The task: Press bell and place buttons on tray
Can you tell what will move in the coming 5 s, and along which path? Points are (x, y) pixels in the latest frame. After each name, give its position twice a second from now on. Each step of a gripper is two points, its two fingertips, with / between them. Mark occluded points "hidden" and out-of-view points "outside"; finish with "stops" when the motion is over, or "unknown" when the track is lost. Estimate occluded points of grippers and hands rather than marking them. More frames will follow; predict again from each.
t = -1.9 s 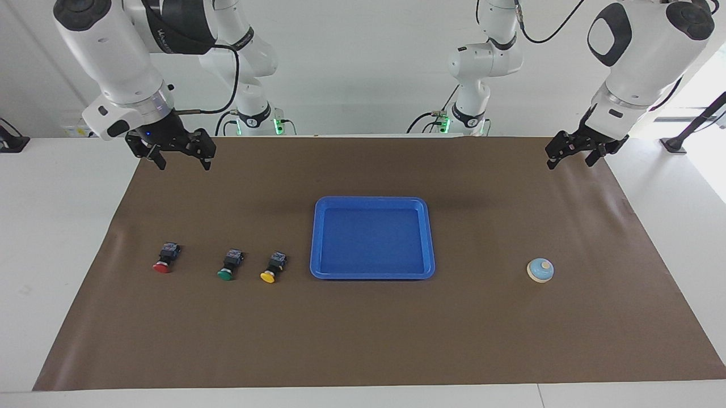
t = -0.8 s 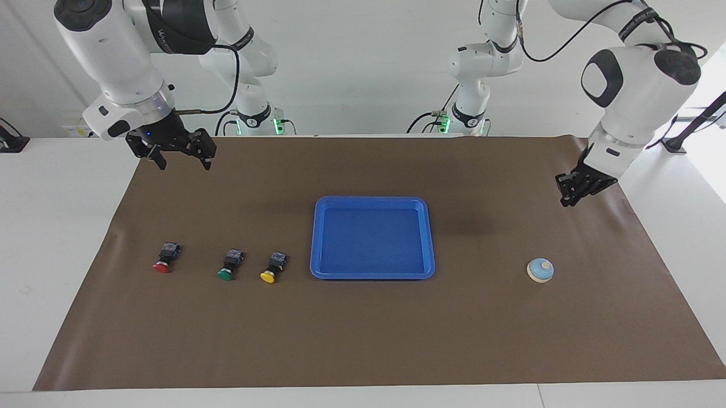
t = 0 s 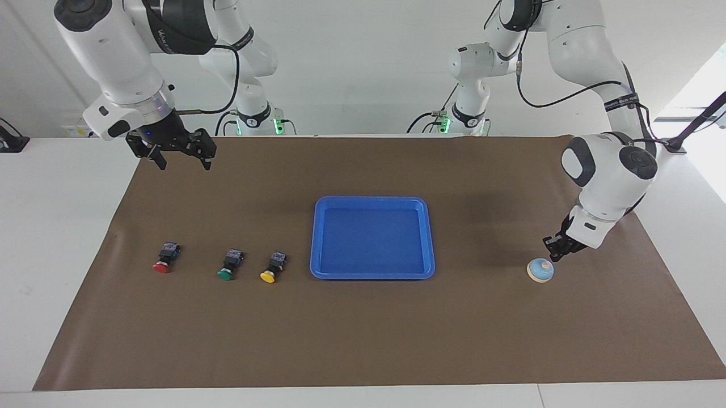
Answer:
robot's left gripper: (557, 257)/(558, 257) (557, 262)/(557, 262) (553, 266)/(553, 266) (551, 264)/(553, 264) (552, 220)/(582, 217) (555, 177)/(592, 172) (557, 159)/(594, 155) stops

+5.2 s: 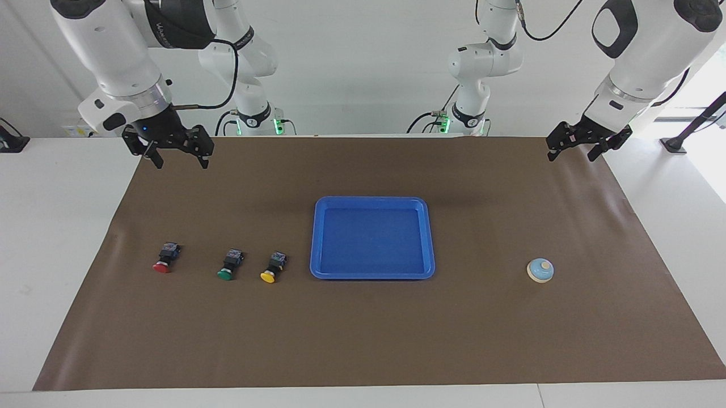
yellow push button: (273, 267) (273, 267) (273, 267) (273, 267) (273, 267) (275, 266) (296, 252) (334, 237) (341, 244) stops
robot's right gripper: (163, 169)/(205, 169) (189, 212)/(227, 213) (240, 245)/(273, 248) (254, 259)/(286, 263) (262, 260)/(292, 264) (270, 262)/(282, 264) (291, 243)/(306, 245) (333, 233)/(347, 234) (335, 242)/(348, 242) (331, 240)/(349, 240) (273, 236)/(306, 243)

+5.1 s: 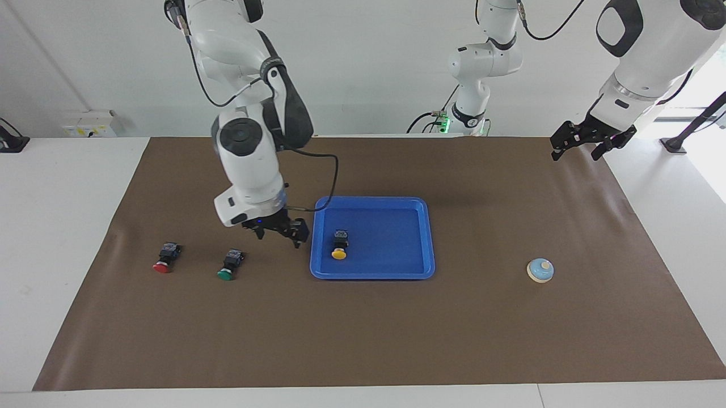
green push button: (230, 264) (230, 264) (230, 264) (230, 264) (233, 264) (283, 247) (364, 234) (373, 243) stops
robot's right gripper: (261, 237)/(295, 245) (197, 248)/(229, 258) (211, 259)/(240, 268) (224, 262)/(240, 266) (229, 259)/(243, 262) (296, 238)/(312, 240) (367, 230)/(382, 231) (364, 244)/(377, 245) (359, 243)/(377, 246) (297, 241)/(330, 252) (186, 242)/(220, 251)

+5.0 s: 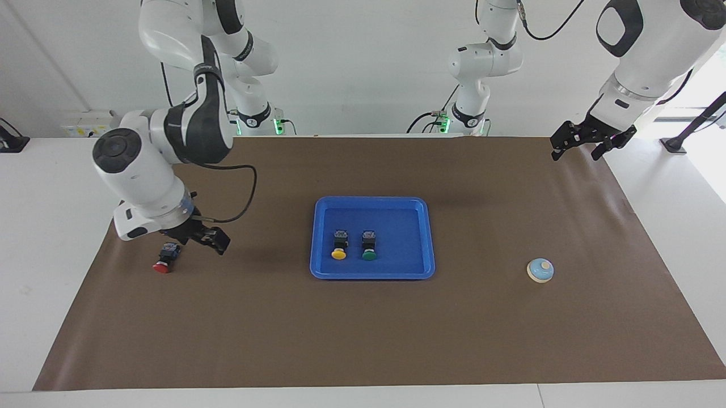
red push button: (167, 257) (167, 257) (167, 257) (167, 257) (182, 255) (248, 247) (330, 237) (393, 231) (398, 233) stops
robot's right gripper: (188, 242)/(223, 251) (149, 247)/(181, 255) (152, 251)/(181, 259) (165, 254)/(178, 257) (180, 251)/(194, 253) (270, 240)/(284, 244) (356, 230)/(371, 233) (388, 227)/(401, 229) (393, 230)/(406, 232) (370, 230)/(401, 236) (277, 238)/(311, 249)

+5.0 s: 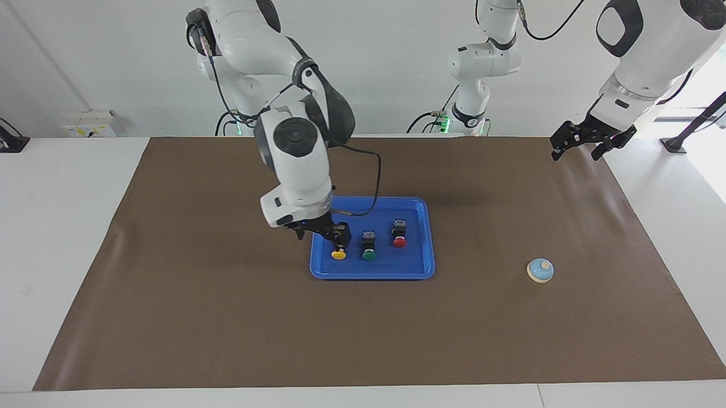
robot's left gripper: (557, 157)/(596, 155) (557, 157)/(596, 155) (557, 158)/(595, 157) (567, 185)/(579, 184) (560, 245)/(560, 245) (552, 264)/(552, 264) (550, 264)/(550, 264) (548, 266)/(548, 266) (556, 250)/(560, 250) (559, 192)/(594, 189) (558, 160)/(597, 157)
robot's right gripper: (280, 238)/(315, 249) (184, 230)/(223, 234) (147, 192)/(189, 193) (157, 153)/(198, 155) stops

